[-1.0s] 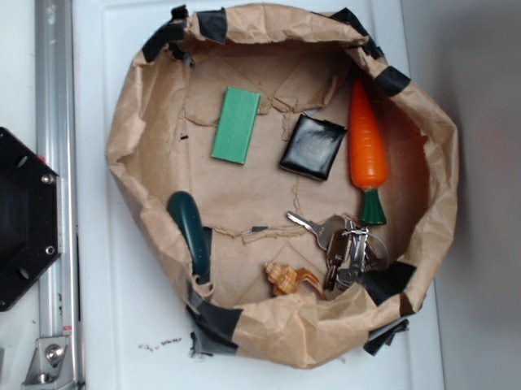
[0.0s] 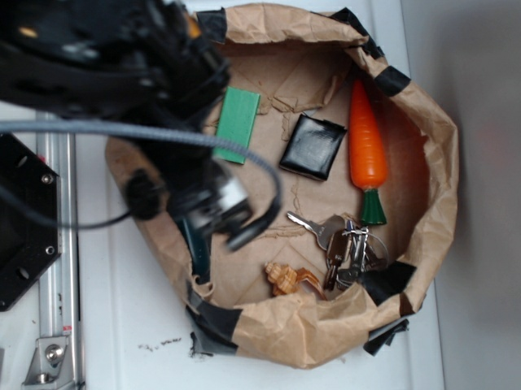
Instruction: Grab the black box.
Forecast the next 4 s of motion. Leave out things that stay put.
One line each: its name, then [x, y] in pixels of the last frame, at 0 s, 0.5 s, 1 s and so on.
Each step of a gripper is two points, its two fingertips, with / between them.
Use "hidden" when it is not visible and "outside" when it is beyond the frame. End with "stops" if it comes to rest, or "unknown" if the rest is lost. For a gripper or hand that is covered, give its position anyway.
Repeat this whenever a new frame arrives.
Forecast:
black box: [313, 146] [313, 146] [313, 146] [313, 146] hidden hidden hidden hidden [263, 149]
orange toy carrot: [368, 154] [368, 154] [368, 154] [369, 154] [376, 154] [379, 145] [371, 145] stops
black robot gripper: [213, 91]/[234, 205] [241, 89]/[269, 187] [269, 88]/[303, 169] [311, 110]/[332, 180] [342, 115]/[357, 180] [353, 117]/[363, 180] [322, 115]/[335, 184] [295, 130]/[286, 210] [264, 125]/[239, 218]

